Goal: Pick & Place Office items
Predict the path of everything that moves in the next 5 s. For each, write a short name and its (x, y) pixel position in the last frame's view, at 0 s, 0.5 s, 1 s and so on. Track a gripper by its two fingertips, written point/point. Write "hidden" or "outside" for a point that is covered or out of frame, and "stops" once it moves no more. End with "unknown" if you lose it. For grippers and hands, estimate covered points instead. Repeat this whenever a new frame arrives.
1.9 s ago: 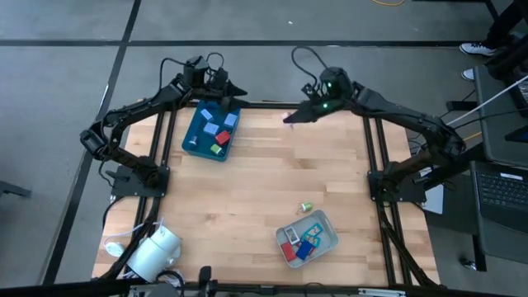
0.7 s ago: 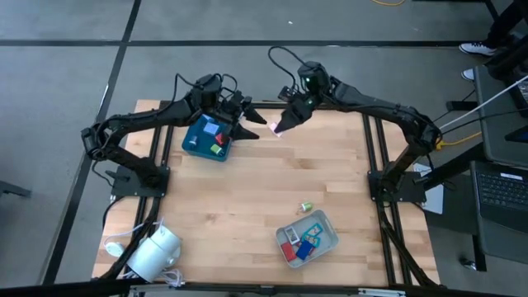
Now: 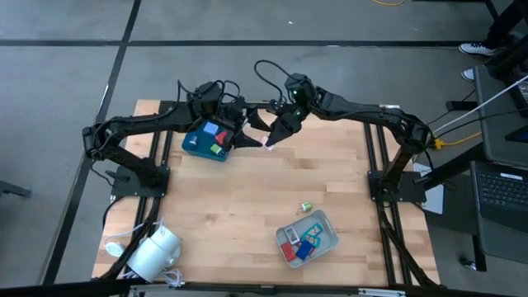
pink rectangular block: (268, 144) (266, 139) (266, 140) (260, 134) (250, 125) (240, 120) (230, 117) (219, 114) hidden hidden hidden
robot's left gripper: (271, 130)/(262, 144) (269, 134)/(261, 148) (267, 138)/(263, 145) (265, 140)/(262, 145) (255, 129)/(254, 133) (215, 108)/(219, 111) (210, 105)/(218, 111) (239, 110)/(243, 115) (251, 119)/(255, 124) (254, 118)/(258, 123) (255, 115)/(260, 119)
robot's right gripper: (266, 146)/(264, 147) (265, 142)/(263, 143) (265, 142)/(263, 143) (262, 138)/(259, 139) (263, 110)/(263, 111) (265, 97)/(266, 98) (264, 95)/(265, 95) (266, 98)/(266, 98) (296, 148)/(298, 137) (314, 183)/(312, 169) (307, 195)/(303, 182)

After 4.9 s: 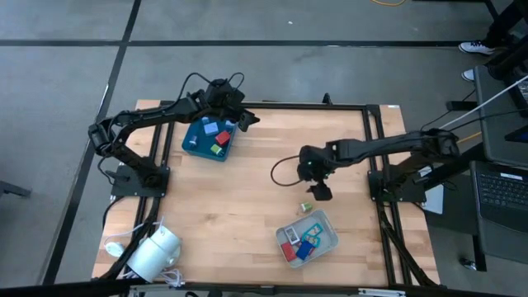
small green and white item: (306, 207) (306, 207) (306, 207) (306, 206) (305, 203) (300, 194) (284, 167) (251, 138) (226, 125) (218, 126) (218, 127)
robot's left gripper: (255, 115)/(260, 119) (255, 116)/(260, 120) (256, 120)/(260, 124) (255, 119)/(260, 124) (256, 119)/(260, 124) (256, 119)/(260, 124) (247, 108)/(253, 112) (227, 89)/(233, 91) (214, 79)/(220, 80) stops
robot's right gripper: (307, 192)/(303, 178) (307, 206)/(303, 194) (312, 208)/(308, 197) (308, 210)/(304, 198) (306, 209)/(303, 198) (304, 203)/(302, 197) (281, 175)/(281, 170) (250, 138)/(251, 133) (220, 129)/(221, 125) (215, 120)/(219, 114) (215, 111)/(220, 105)

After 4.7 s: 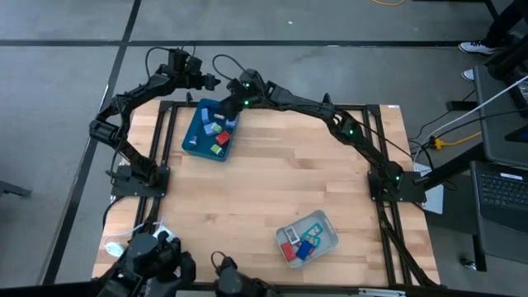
robot's left gripper: (215, 80)/(221, 81) (218, 81)/(224, 82) (240, 53)/(241, 56) (242, 66)/(242, 66) (208, 94)/(208, 94) (191, 113)/(191, 113) (173, 115)/(173, 115) (172, 121)/(172, 122) (164, 125)/(164, 125) (172, 131)/(172, 132) (199, 150)/(199, 150)
robot's right gripper: (213, 111)/(219, 103) (225, 121)/(230, 114) (242, 113)/(242, 111) (264, 109)/(263, 109) (320, 126)/(320, 126) (358, 124)/(358, 124) (324, 120)/(324, 119) (318, 142)/(318, 141) (312, 155)/(312, 151) (336, 153)/(335, 150) (325, 163)/(325, 161)

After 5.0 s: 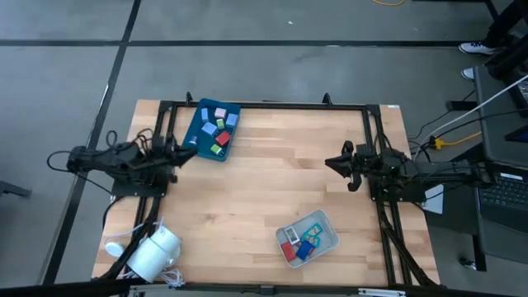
robot's left gripper: (199, 150)/(199, 150) (210, 171)/(209, 172) (209, 179)/(208, 180) (206, 182)/(206, 183) stops
robot's right gripper: (325, 163)/(325, 161) (325, 165)/(324, 163) (324, 166)/(324, 164) (329, 164)/(328, 162) (341, 159)/(340, 157) stops

